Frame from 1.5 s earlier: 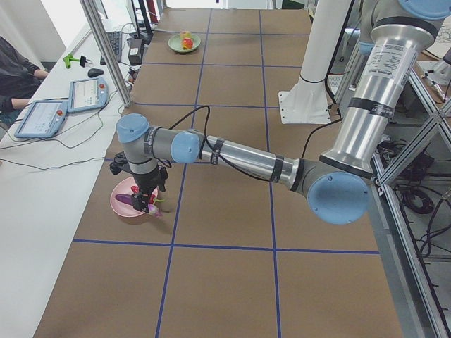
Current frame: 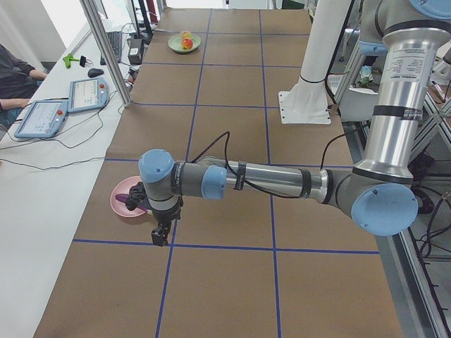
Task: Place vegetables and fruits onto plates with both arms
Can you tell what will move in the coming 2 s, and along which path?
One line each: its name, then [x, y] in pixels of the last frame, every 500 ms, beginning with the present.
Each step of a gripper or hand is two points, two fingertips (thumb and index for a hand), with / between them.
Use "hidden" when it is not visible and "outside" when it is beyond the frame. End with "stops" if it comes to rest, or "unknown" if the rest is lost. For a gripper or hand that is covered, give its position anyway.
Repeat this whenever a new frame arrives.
human hand on the left: [28, 100]/[30, 103] [28, 99]/[31, 102] [29, 99]/[31, 102] [30, 89]/[33, 91] [34, 59]/[37, 61]
robot's left gripper: [166, 243]/[178, 219] [183, 240]/[193, 216] [187, 242]/[196, 218] stops

